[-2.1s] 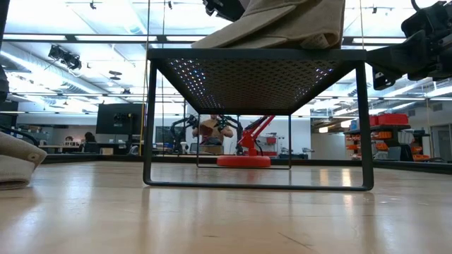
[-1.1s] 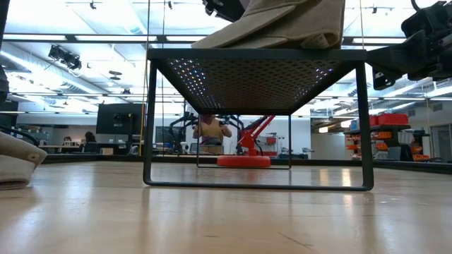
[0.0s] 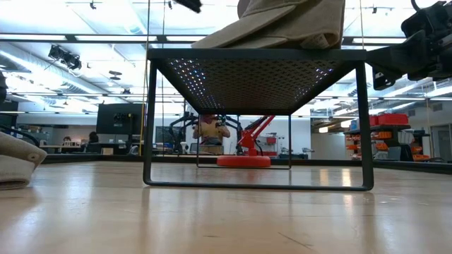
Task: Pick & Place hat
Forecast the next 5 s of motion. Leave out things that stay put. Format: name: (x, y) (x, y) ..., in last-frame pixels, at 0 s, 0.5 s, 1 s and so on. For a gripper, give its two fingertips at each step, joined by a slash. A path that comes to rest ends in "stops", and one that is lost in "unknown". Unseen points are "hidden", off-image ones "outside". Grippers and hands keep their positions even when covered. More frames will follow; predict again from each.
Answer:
robot's left gripper: (201, 10)/(201, 4) (165, 6)/outside (140, 13)/(125, 0) outside outside outside outside outside outside outside outside

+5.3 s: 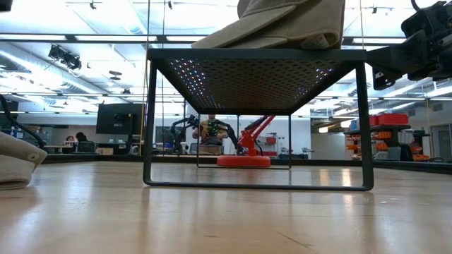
tan baseball cap: (11, 160) (11, 160) (11, 160) (11, 160) (11, 160) (16, 112) (21, 63) (37, 20) hidden hidden hidden

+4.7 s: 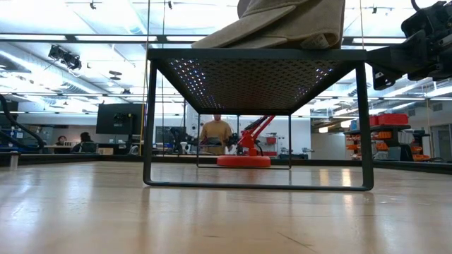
tan baseball cap: hidden hidden hidden (50, 18) (28, 76) (25, 136) (23, 156) (25, 159) stops

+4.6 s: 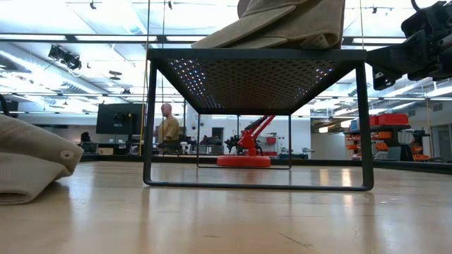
tan baseball cap: (25, 159) (25, 159) (25, 159) (25, 159) (25, 159) (25, 159) (25, 160) (25, 160) (25, 158) (20, 147) (22, 103)

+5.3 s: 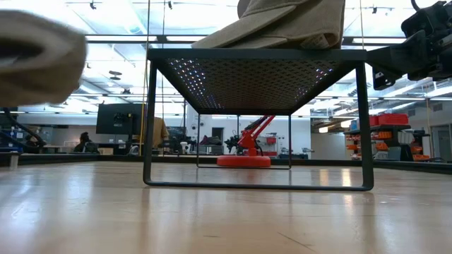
tan baseball cap: (32, 58) (67, 23) (88, 1) hidden hidden hidden (230, 1) (233, 4) (237, 1) stops

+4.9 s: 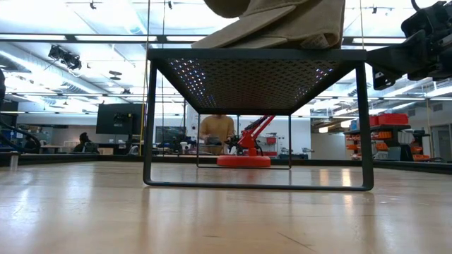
tan baseball cap: (237, 2) (237, 6) (239, 8) (243, 12) (236, 11) (226, 10) (231, 7) (237, 8) (240, 11) (242, 14) (244, 17)

